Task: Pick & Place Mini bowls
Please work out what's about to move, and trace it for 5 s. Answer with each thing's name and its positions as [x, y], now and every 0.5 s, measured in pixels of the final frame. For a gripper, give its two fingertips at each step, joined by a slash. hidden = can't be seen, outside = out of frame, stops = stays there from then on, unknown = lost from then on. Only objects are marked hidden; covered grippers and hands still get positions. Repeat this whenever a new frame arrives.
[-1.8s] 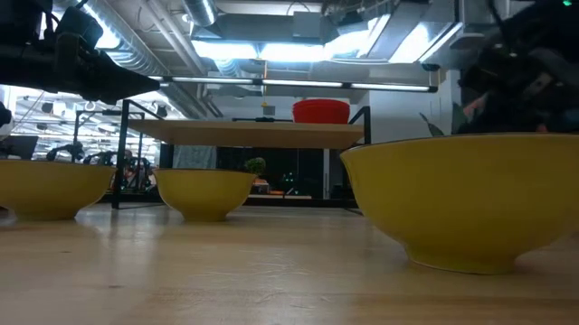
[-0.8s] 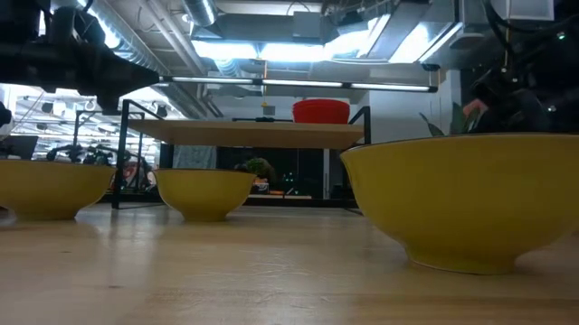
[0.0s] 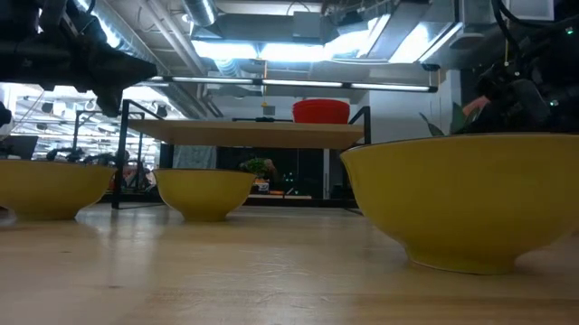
yellow bowl: [46, 190] [46, 190] [46, 190] [46, 190] [46, 190] [46, 190] [46, 190] [46, 190] [47, 189] [55, 179] [91, 130]
robot's left gripper: [156, 71]/[156, 69] [152, 49]/[151, 48] [144, 38]/[142, 36] [89, 26]/[89, 23] [67, 62]/[66, 59] [56, 104]/[48, 93] [32, 149]/[17, 149] [45, 168]/[35, 174] [29, 183]/[20, 190] [25, 187]/[23, 188] [53, 150]/[53, 150]

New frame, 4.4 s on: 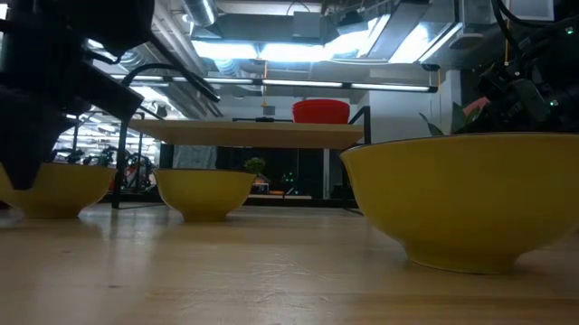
yellow bowl: [48, 189] [84, 140] [120, 91] [165, 64] [194, 51] [197, 58] [193, 65] [191, 68] [192, 71] [193, 73] [193, 83]
robot's left gripper: [29, 185]/[25, 188] [34, 165]/[33, 165] [113, 79]/[113, 79] [164, 62]/[164, 62] [195, 41]/[195, 41] [194, 55]/[194, 55] [182, 67]/[182, 67] [190, 66]/[190, 66] [187, 69]/[187, 69] [187, 69]/[187, 69] [184, 75]/[184, 75]

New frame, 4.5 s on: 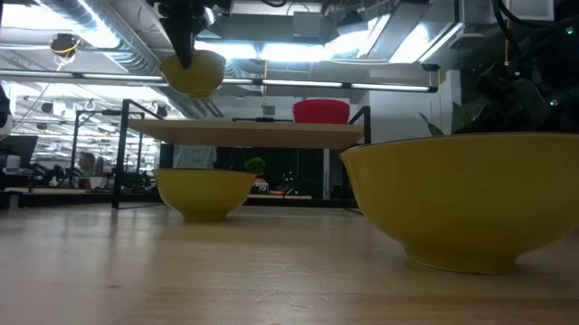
yellow bowl: [193, 73] [193, 83] [193, 93] [193, 103] [193, 103] [193, 105] stops
robot's left gripper: [187, 69]/[187, 69] [184, 75]/[184, 75] [190, 87]/[190, 87] [185, 100]/[185, 100] [185, 101]/[185, 101] [186, 101]/[184, 100] [188, 99]/[185, 99] [205, 72]/[202, 71] [214, 45]/[211, 41] [225, 15]/[221, 8] outside

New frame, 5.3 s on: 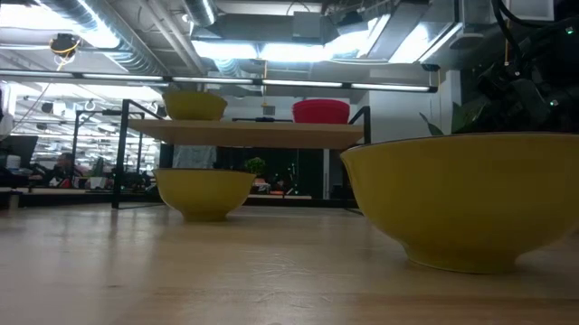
robot's left gripper: outside outside [251, 36]/[243, 27] [253, 51]/[246, 44] [247, 56]/[240, 50] [219, 44]/[212, 38] [211, 82]/[207, 80] [285, 52]/[285, 45] [275, 50]/[274, 32] [217, 74]/[208, 65] [206, 75]/[196, 69]

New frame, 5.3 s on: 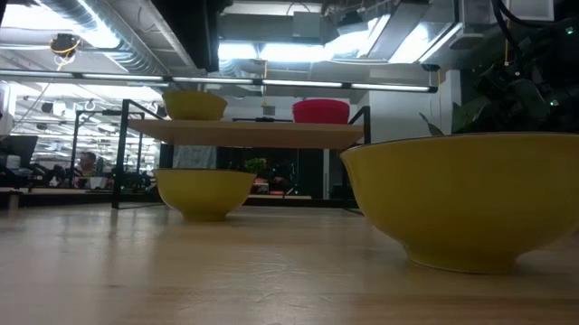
yellow bowl: [204, 193] [204, 193] [204, 193] [204, 193] [204, 193] [206, 192] [217, 180] [233, 150] [225, 112] [245, 58] [240, 14]
robot's left gripper: [215, 72]/[206, 69] [224, 109]/[217, 112] [209, 147]/[201, 154] [191, 175]/[183, 184] [205, 184]/[201, 191] [210, 185]/[210, 186] [219, 182]/[219, 183] [240, 129]/[240, 129] [233, 98]/[233, 98] [259, 35]/[259, 35] outside

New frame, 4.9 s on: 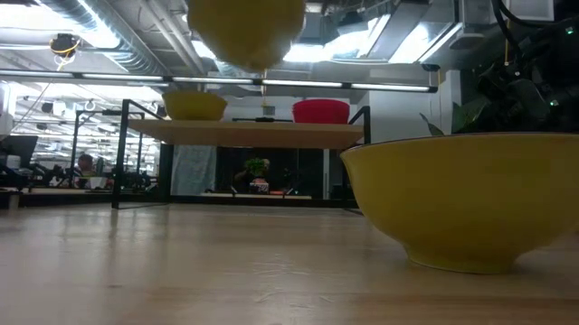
yellow bowl: [246, 18] [214, 0] [209, 0] [207, 0] hidden [209, 0] [209, 0] [207, 4] [204, 16] [197, 30] [190, 44]
robot's left gripper: outside outside outside outside outside outside outside outside [218, 10]/[218, 10] [208, 23]/[208, 23] [202, 35]/[202, 35]

